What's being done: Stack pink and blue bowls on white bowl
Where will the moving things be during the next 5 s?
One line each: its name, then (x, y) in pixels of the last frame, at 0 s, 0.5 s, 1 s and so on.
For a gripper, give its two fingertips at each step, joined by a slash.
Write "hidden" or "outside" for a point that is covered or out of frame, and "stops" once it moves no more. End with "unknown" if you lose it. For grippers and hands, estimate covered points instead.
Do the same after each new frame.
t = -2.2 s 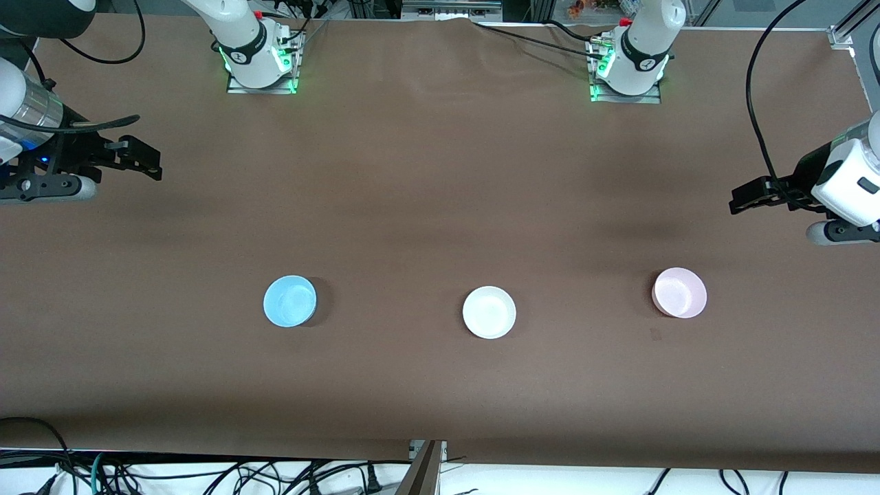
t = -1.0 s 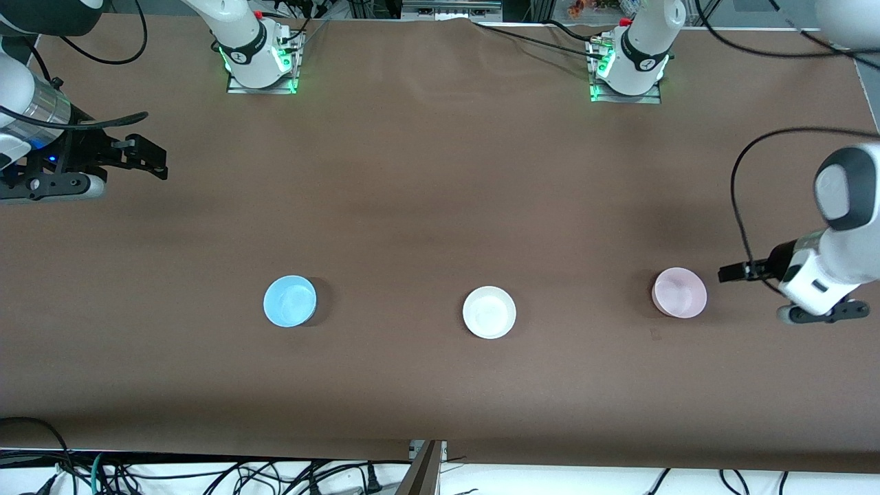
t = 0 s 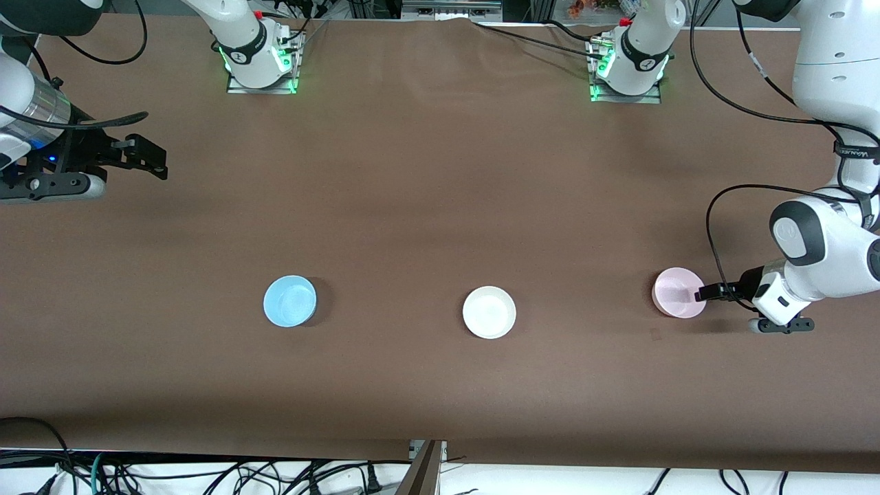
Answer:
pink bowl: (679, 293) (671, 297) (664, 302) (639, 306) (544, 307) (498, 299) (491, 301) (490, 303) stops
blue bowl: (290, 301) (290, 301) (290, 301) (290, 301) (290, 301) (290, 301) (290, 301) (290, 301) (291, 300) (306, 298) (342, 296)
robot's left gripper: (697, 298)/(728, 297) (695, 296)/(710, 295) (700, 295)/(701, 295) (662, 307)/(663, 307) (563, 301)/(564, 301) (518, 292)/(519, 292) (513, 294)/(514, 294) (512, 296)/(513, 296) stops
robot's right gripper: (108, 178)/(163, 175) (108, 178)/(163, 175) (108, 178)/(163, 175) (113, 194)/(168, 191) (148, 215)/(197, 211) (189, 257)/(233, 253) (235, 302)/(274, 297) (247, 304)/(280, 299) (258, 301)/(275, 300) (273, 301)/(274, 301) (316, 294)/(316, 294)

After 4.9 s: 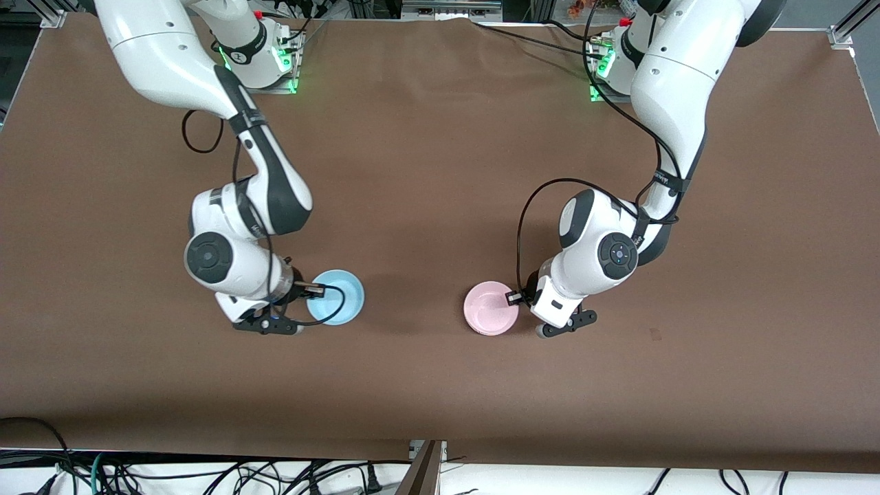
blue bowl: (335, 297) (379, 290) (446, 284) (485, 295) stops
robot's left gripper: (513, 301)/(515, 300) (513, 313)/(538, 305) (633, 284)/(675, 277) (744, 219)/(794, 217) (737, 210)/(786, 209) (742, 211)/(792, 209) stops
robot's right gripper: (308, 295)/(309, 295) (350, 285)/(351, 285) (426, 271)/(427, 271) (465, 283)/(466, 284) (469, 286)/(469, 286) (470, 288)/(471, 288) (467, 289)/(468, 289) (463, 287)/(464, 287) (457, 285)/(464, 288) (440, 282)/(465, 293) (369, 289)/(408, 300)

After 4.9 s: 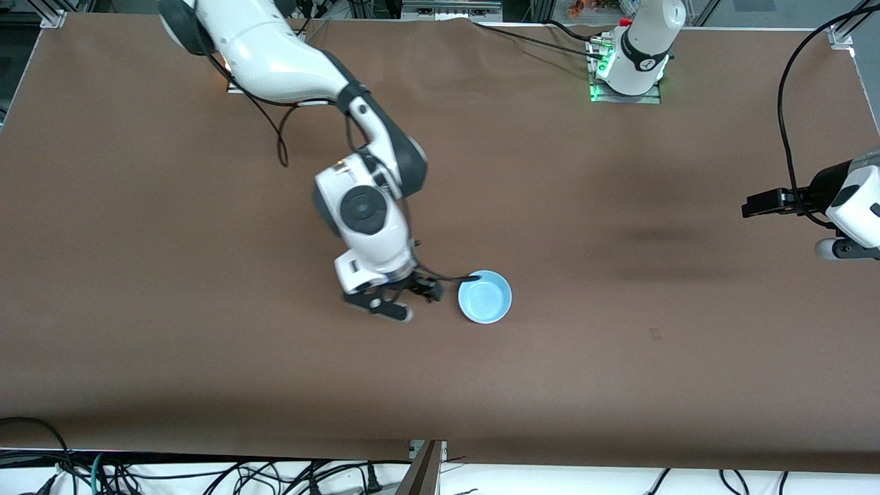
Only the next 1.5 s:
robot's right gripper: (388, 286)/(426, 299) (264, 266)/(310, 269) (165, 201)/(216, 197) unknown

